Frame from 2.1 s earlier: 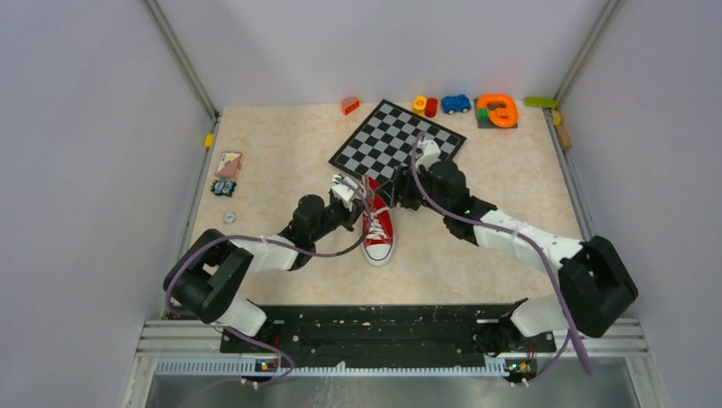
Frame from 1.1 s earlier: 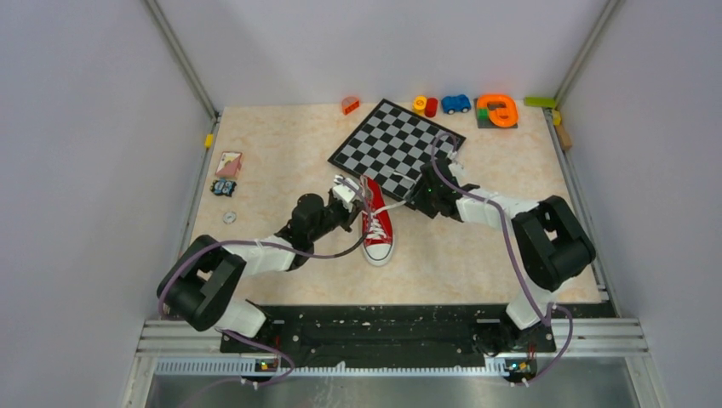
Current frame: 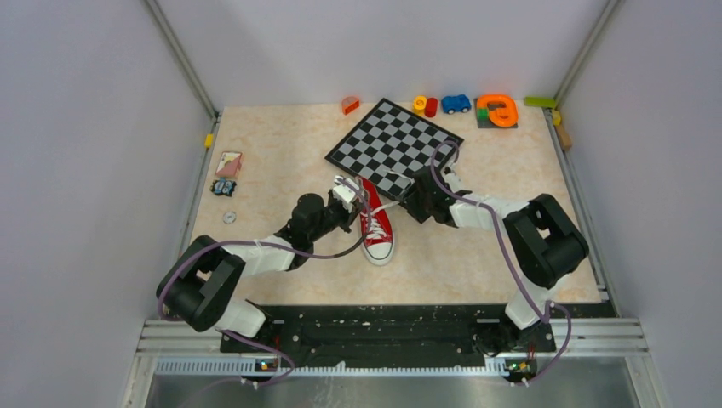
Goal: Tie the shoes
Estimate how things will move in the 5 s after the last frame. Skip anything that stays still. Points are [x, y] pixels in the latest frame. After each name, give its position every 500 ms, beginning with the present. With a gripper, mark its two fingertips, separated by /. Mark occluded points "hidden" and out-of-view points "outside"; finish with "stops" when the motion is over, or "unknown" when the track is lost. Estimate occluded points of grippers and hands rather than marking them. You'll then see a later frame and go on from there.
robot's right gripper: [399, 199]/[408, 210] [411, 191]/[421, 202] [394, 195]/[408, 208] [390, 200]/[400, 213] [408, 192]/[412, 198] [406, 195]/[406, 195] [411, 191]/[411, 191] [400, 200]/[400, 200] [390, 216]/[390, 216] [398, 241]/[405, 240] [400, 237]/[411, 225]

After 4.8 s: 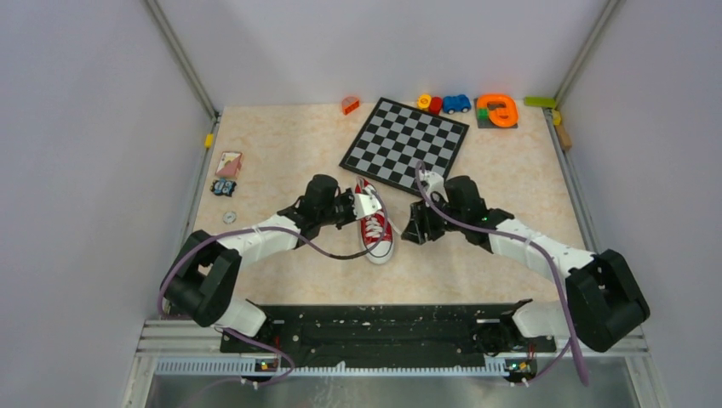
robot's right gripper: [402, 236]/[412, 230] [403, 230]/[409, 214] [400, 229]/[402, 216] [400, 227]/[401, 221] [399, 224]/[400, 223] [396, 224]/[396, 224] [382, 203]/[382, 203] [377, 190]/[377, 190] [372, 186]/[372, 186] [369, 189]/[369, 189] [368, 190]/[369, 189]

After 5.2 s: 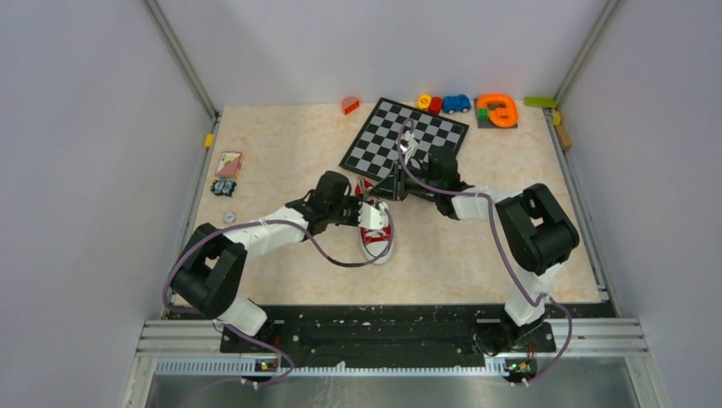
robot's left gripper: [359, 207]/[359, 207] [359, 207]/[359, 207] [360, 206]/[360, 206] [361, 204]/[361, 204] [360, 205]/[360, 205] [360, 204]/[360, 204] [361, 203]/[361, 203] [362, 202]/[362, 202] [364, 202]/[364, 202] [362, 197]/[362, 205] [341, 188]/[357, 212]

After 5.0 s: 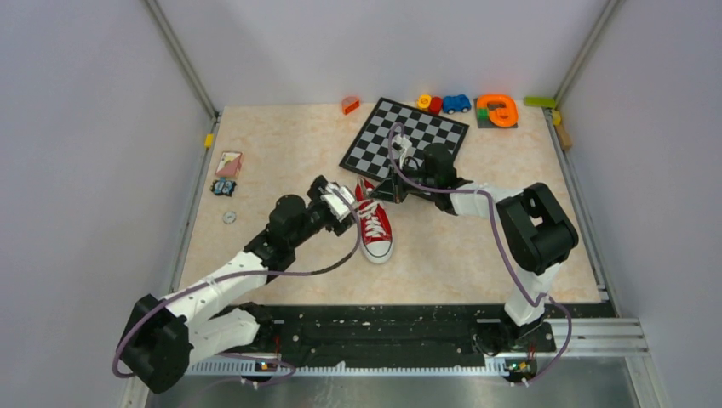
robot's left gripper: [338, 185]/[357, 208] [349, 178]/[356, 186] [368, 185]/[369, 191] [367, 194]/[367, 199] [366, 196]/[366, 202] [368, 195]/[368, 201] [368, 200]/[368, 200] [368, 192]/[368, 192] [367, 192]/[367, 192] [367, 191]/[367, 191] [370, 184]/[370, 193]

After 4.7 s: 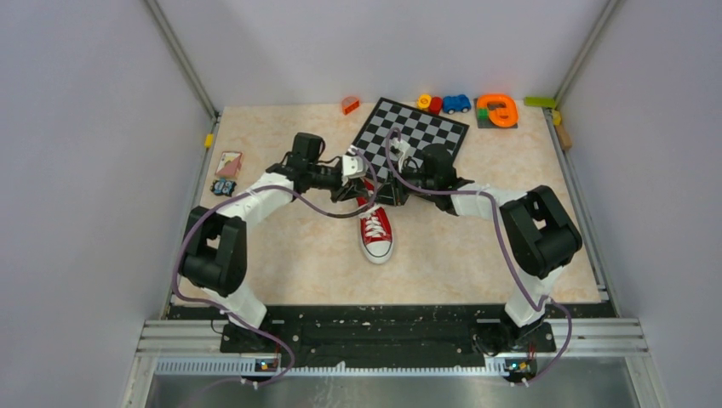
robot's right gripper: [369, 200]/[370, 198] [369, 200]/[370, 199] [369, 201]/[369, 200] [369, 201]/[369, 199] [369, 200]/[370, 198] [369, 200]/[372, 196] [373, 200]/[383, 190] [384, 207]/[390, 201] [381, 213]/[388, 207] [381, 210]/[381, 210] [375, 197]/[375, 197]

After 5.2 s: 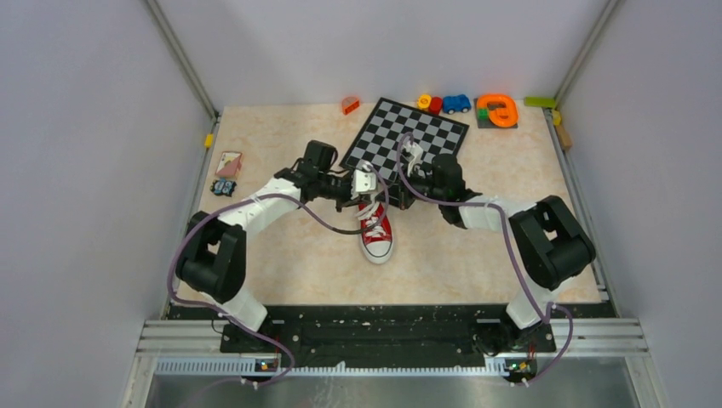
robot's left gripper: [371, 203]/[371, 203] [373, 202]/[373, 202] [379, 216]/[379, 216] [378, 216]/[378, 216] [370, 213]/[370, 213] stops
robot's right gripper: [376, 197]/[376, 197] [377, 198]/[377, 198] [376, 197]/[376, 197] [374, 199]/[374, 199] [368, 195]/[368, 195] [366, 191]/[366, 191] [364, 193]/[368, 193] [372, 185]/[383, 184] [387, 199]/[389, 198] [375, 203]/[379, 202] [371, 206]/[373, 206]

